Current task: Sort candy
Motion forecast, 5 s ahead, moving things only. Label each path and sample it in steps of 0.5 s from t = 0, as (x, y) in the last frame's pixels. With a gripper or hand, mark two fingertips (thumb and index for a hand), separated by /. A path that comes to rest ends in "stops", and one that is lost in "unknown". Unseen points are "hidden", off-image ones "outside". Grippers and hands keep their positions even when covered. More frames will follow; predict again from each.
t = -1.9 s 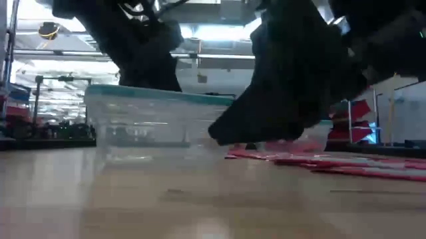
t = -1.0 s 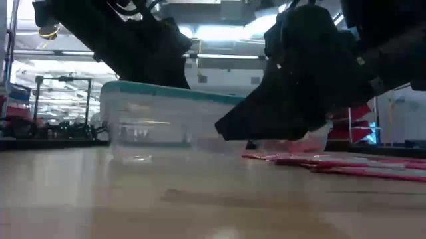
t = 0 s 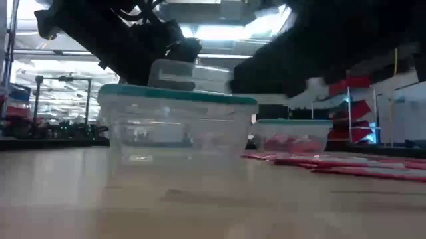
clear plastic container: (178, 131) (163, 129) (154, 127) (153, 126) (153, 126) (148, 125) (159, 125) (175, 126) stops
clear lid with teal rim: (178, 95) (163, 89) (155, 88) (153, 88) (153, 88) (148, 87) (161, 88) (177, 89) (181, 88) (181, 87) (178, 87)
pink candy packet: (276, 157) (276, 157) (281, 157) (282, 157) (282, 157) (282, 157) (287, 157) (294, 157) (299, 157) stops
robot's left gripper: (177, 136)/(193, 138) (196, 65)/(207, 54) (172, 125)/(183, 125) (175, 124)/(184, 124) (175, 124)/(184, 124) (171, 129)/(179, 130) (180, 127)/(189, 126) (192, 133)/(202, 133) (194, 137)/(204, 139) (203, 125)/(213, 123) (189, 113)/(199, 108)
robot's right gripper: (226, 69)/(224, 81) (259, 102)/(265, 106) (200, 118)/(205, 126) (257, 84)/(259, 83) (268, 128)/(273, 123) (263, 130)/(261, 125) (276, 138)/(274, 140) (255, 121)/(254, 127) (259, 68)/(253, 82) (275, 80)/(278, 88) (280, 125)/(285, 130)

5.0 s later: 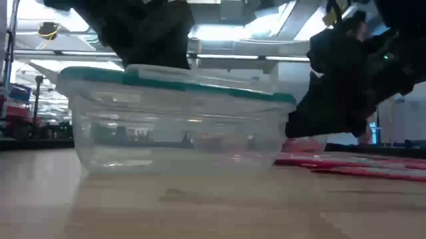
clear plastic container: (177, 126) (161, 127) (173, 127) (173, 127) (173, 127) (179, 126) (195, 126) (213, 127) (208, 125) (188, 127) (203, 127)
clear lid with teal rim: (178, 87) (160, 88) (173, 94) (173, 94) (173, 94) (179, 93) (196, 91) (214, 88) (207, 76) (186, 84) (203, 94)
pink candy packet: (319, 161) (319, 161) (319, 161) (319, 161) (319, 161) (319, 161) (324, 161) (329, 161) stops
pink candy packet: (301, 157) (288, 157) (288, 157) (288, 157) (288, 157) (291, 157) (294, 157) stops
human hand: outside (361, 139)/(357, 144) (405, 131)/(402, 137) (404, 134)/(400, 138) (406, 134)/(402, 138) (406, 133)/(402, 139) (405, 133)/(401, 138) (404, 132)/(400, 137) (405, 132)/(401, 137) (407, 131)/(403, 136) (414, 131)/(410, 137)
robot's left gripper: (189, 113)/(199, 108) (200, 120)/(209, 117) (199, 120)/(209, 118) (198, 121)/(207, 118) (198, 123)/(206, 122) (200, 138)/(208, 139) (203, 137)/(212, 137) (226, 118)/(234, 115) (229, 69)/(233, 62) (203, 112)/(209, 113) (208, 109)/(213, 111)
robot's right gripper: (280, 125)/(285, 130) (252, 105)/(254, 115) outside/(228, 17) (302, 139)/(293, 140) (266, 118)/(263, 124) (254, 114)/(250, 122) (280, 11)/(264, 37) (271, 49)/(271, 58) (303, 98)/(307, 100) (273, 104)/(275, 111) (183, 52)/(189, 66)

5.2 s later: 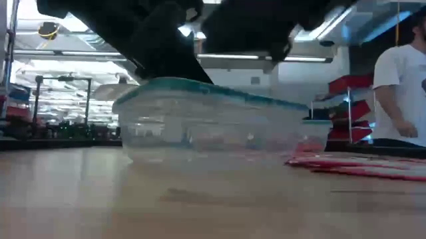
clear plastic container: (209, 127) (207, 126) (208, 124) (205, 124) (195, 124) (172, 121) (139, 117) (151, 118) (198, 124) (193, 125) (178, 126)
clear lid with teal rim: (210, 98) (209, 94) (210, 91) (207, 90) (196, 88) (169, 79) (137, 64) (152, 68) (200, 86) (194, 87) (178, 88)
pink candy packet: (296, 157) (296, 157) (296, 157) (296, 157) (296, 157) (295, 158) (292, 158) (289, 157) stops
robot's left gripper: (207, 109)/(213, 111) (238, 72)/(246, 62) (242, 113)/(252, 111) (235, 127)/(244, 127) (232, 131)/(239, 132) (229, 134)/(235, 135) (229, 135)/(232, 137) (227, 136)/(230, 138) (227, 133)/(232, 137) (222, 99)/(224, 94) (201, 115)/(203, 114)
robot's right gripper: (196, 25)/(200, 40) (328, 95)/(322, 100) (311, 125)/(306, 137) (298, 136)/(294, 146) (292, 120)/(286, 133) (284, 110)/(278, 125) (280, 96)/(266, 118) (323, 78)/(293, 114) (354, 70)/(315, 111) (315, 39)/(268, 44) (262, 80)/(225, 46)

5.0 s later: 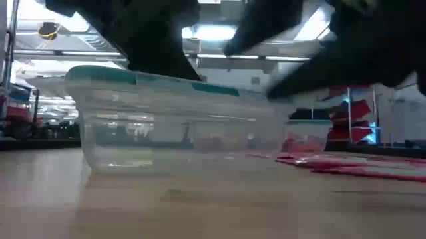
clear plastic container: (178, 126) (178, 126) (178, 126) (178, 126) (146, 110) (160, 113) (174, 116) (175, 102) (160, 95) (160, 95) (152, 105)
clear lid with teal rim: (178, 88) (178, 88) (178, 88) (180, 87) (145, 65) (160, 73) (176, 80) (179, 67) (165, 57) (170, 55) (192, 44)
robot's left gripper: (201, 115)/(203, 114) (201, 116)/(203, 114) (201, 116)/(203, 115) (200, 109)/(200, 107) (204, 40)/(206, 33) (194, 17)/(194, 6) outside outside (147, 48)/(153, 49) (147, 63)/(147, 63) (134, 85)/(134, 85)
robot's right gripper: (262, 80)/(225, 46) (255, 107)/(215, 56) (231, 112)/(220, 73) (228, 94)/(226, 86) (210, 58)/(210, 57) (211, 51)/(211, 50) (224, 74)/(224, 73) (200, 48)/(200, 48) (191, 36)/(191, 37) (188, 31)/(188, 31) outside

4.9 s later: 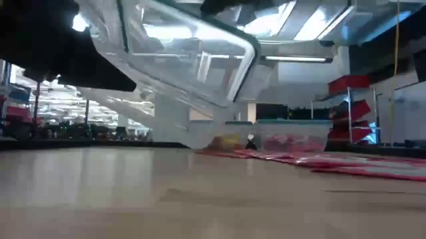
clear plastic container: (153, 100) (145, 127) (144, 133) stops
clear lid with teal rim: (183, 48) (227, 27) (282, 77) (286, 118) (290, 119) stops
pink candy packet: (335, 161) (335, 161) (335, 161) (335, 161) (335, 161) (335, 161) (332, 161) (317, 138) (257, 82) (181, 61) (153, 96)
robot's left gripper: (135, 86)/(135, 86) (131, 60)/(131, 60) (151, 34)/(151, 34) outside outside outside outside (106, 1)/(106, 1) (55, 55)/(55, 55) (38, 101)/(38, 101) (37, 114)/(37, 114)
robot's right gripper: (202, 4)/(202, 4) outside (294, 65)/(294, 65) (294, 113)/(294, 111) (294, 73)/(293, 70) (338, 74)/(336, 85) (314, 158)/(322, 153) (322, 156)/(323, 156) (238, 52)/(238, 52) (178, 65)/(178, 64) (153, 94)/(152, 91)

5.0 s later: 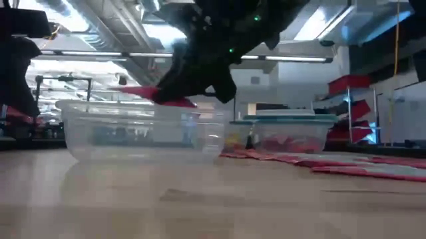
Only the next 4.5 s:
pink candy packet: (153, 96) (138, 151) stops
robot's left gripper: (37, 114)/(37, 114) (36, 117)/(36, 117) (37, 118)/(37, 118) (47, 113)/(47, 113) (47, 113)/(47, 113) (36, 118)/(36, 118) (29, 118)/(29, 118) stops
robot's right gripper: (153, 94)/(152, 91) (162, 83)/(162, 77) (238, 84)/(244, 83) (252, 141)/(262, 140) (259, 160)/(263, 159) (276, 133)/(276, 133) (269, 135)/(273, 135) (273, 163)/(279, 160) (292, 141)/(292, 141) (262, 92)/(262, 92)

